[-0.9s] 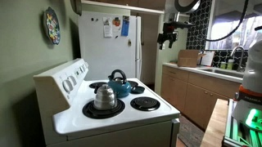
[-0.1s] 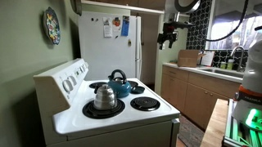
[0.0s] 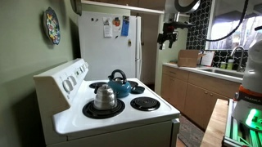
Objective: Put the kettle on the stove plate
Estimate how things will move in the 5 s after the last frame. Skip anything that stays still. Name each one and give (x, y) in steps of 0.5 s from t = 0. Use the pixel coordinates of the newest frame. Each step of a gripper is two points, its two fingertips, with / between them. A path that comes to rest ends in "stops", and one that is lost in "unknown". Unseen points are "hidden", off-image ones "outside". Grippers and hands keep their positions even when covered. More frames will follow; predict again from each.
gripper: (169, 48)/(161, 50) (164, 45)/(156, 47) (149, 44)/(142, 44) (138, 52)/(130, 53) (129, 62)/(120, 63) (126, 66)/(117, 67) (125, 66)/(116, 67) (124, 68)/(115, 69) (123, 70)/(114, 71) (121, 73)/(116, 74) (119, 74)/(117, 74)

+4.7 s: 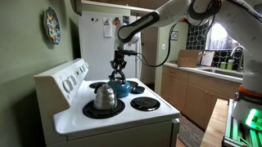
teal kettle with black handle: (119, 85) (118, 82) (119, 79) (128, 78) (138, 80) (140, 83) (142, 86) (143, 88) (144, 90) stops
gripper: (120, 73)/(117, 74) (118, 73)/(118, 73) (119, 69)/(119, 69) (129, 67)/(128, 67) (137, 69)/(137, 69) (140, 71)/(140, 71) (142, 74)/(142, 74) (143, 76)/(143, 76) (144, 78)/(143, 78) stops

